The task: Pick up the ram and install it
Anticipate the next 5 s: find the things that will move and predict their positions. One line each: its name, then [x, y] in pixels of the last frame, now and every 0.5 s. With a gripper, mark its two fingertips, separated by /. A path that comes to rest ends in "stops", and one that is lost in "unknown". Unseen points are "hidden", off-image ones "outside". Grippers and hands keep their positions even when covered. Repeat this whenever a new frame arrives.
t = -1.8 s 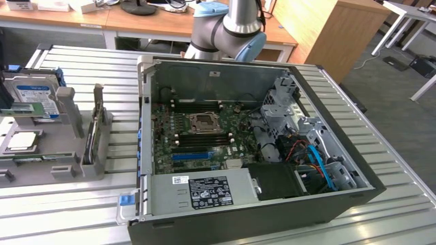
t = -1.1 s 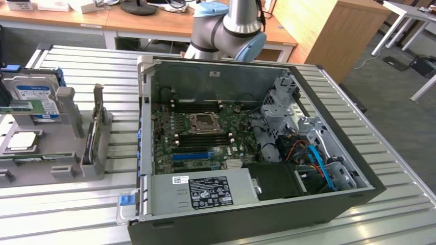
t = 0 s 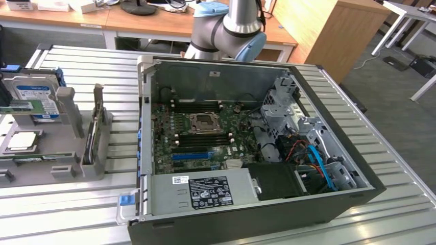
green RAM stick: [20, 108] [22, 108] [25, 108] [28, 108] [31, 108] [36, 108] [41, 107] [47, 107] [57, 107] [68, 107] [80, 107]
robot gripper: [1, 107]/[4, 103] [5, 107]/[8, 103] [10, 107]/[12, 103] [17, 107]/[19, 103] [24, 107]/[27, 103] [35, 107]/[37, 103] [46, 107]/[49, 103] [57, 107]/[60, 103] [70, 107]/[72, 103] [83, 107]/[85, 103] [94, 107]/[96, 103]

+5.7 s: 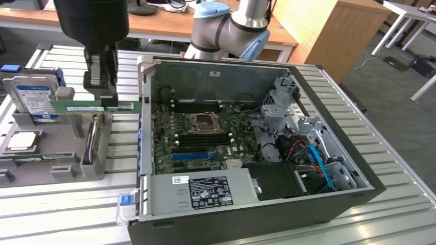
green RAM stick: [96, 107] [106, 107] [116, 107] [127, 107] [137, 107] [146, 107] [155, 107] [163, 107] [172, 107] [179, 107] [184, 107]
robot gripper: [110, 107]/[111, 103] [119, 107]/[121, 103] [130, 107]/[131, 103] [140, 107]/[141, 103] [150, 107]/[151, 103] [159, 107]/[160, 103] [168, 107]/[169, 103] [177, 107]/[177, 103] [186, 107]/[186, 103] [193, 107]/[193, 103] [198, 107]/[198, 103]

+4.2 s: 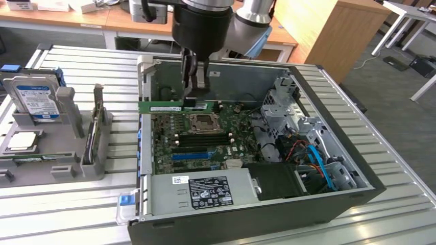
green RAM stick: [176, 107] [181, 107] [187, 107] [191, 107] [195, 107] [198, 107] [202, 106] [206, 106] [210, 106] [214, 106] [215, 106]
robot gripper: [189, 107]/[189, 103] [195, 107]/[195, 103] [200, 107]/[200, 103] [205, 107]/[205, 103] [208, 107]/[208, 103] [212, 107]/[212, 103] [215, 107]/[215, 103] [219, 107]/[219, 103] [223, 107]/[223, 103] [226, 107]/[226, 103] [228, 107]/[228, 103]

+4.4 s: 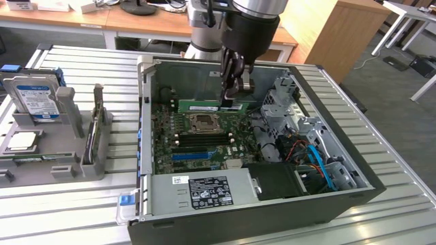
green RAM stick: [213, 106] [215, 106] [216, 106] [218, 106] [219, 105] [218, 103] [217, 100] [217, 98] [216, 96] [216, 94] [215, 91]
robot gripper: [226, 107]/[226, 103] [228, 107]/[228, 103] [229, 106]/[229, 103] [230, 106]/[230, 103] [231, 106]/[231, 102] [231, 103]/[231, 100] [230, 101]/[230, 98] [229, 99]/[229, 95] [228, 96]/[228, 93] [228, 94]/[228, 91] [227, 92]/[227, 89]

